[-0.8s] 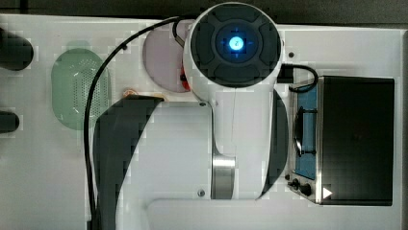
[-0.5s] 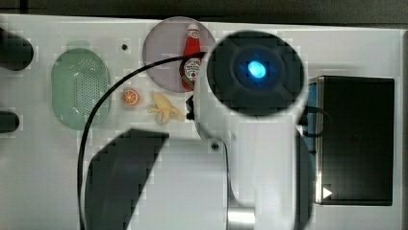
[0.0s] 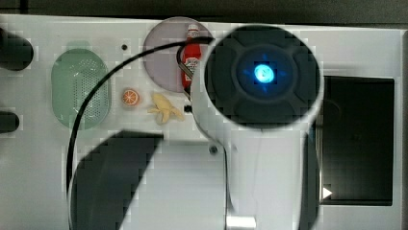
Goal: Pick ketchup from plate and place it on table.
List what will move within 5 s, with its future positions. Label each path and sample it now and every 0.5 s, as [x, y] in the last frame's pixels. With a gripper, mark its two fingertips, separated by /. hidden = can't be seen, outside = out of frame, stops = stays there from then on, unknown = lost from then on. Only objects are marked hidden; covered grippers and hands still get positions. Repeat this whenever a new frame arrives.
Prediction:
red ketchup bottle: [192, 59] hidden hidden hidden hidden [193, 58] [195, 55] [196, 47] [197, 39] [224, 89] [223, 105]
gripper: [238, 138]/[203, 104] [218, 105]/[187, 83] [212, 85]/[182, 74] [210, 72]/[181, 68] [207, 73]/[181, 70] [208, 80]/[184, 77] [203, 74]/[185, 72] [205, 63]/[185, 61] [210, 59]/[186, 55] [226, 92]/[201, 83] [232, 131]/[210, 122]

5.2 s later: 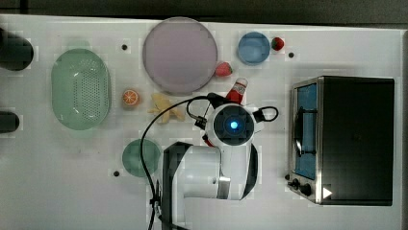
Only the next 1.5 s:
red ketchup bottle: [223, 116] [216, 125] stops
gripper: [230, 136]/[210, 128] [229, 143]/[204, 132] [233, 132]/[207, 117] [241, 114]/[209, 91]

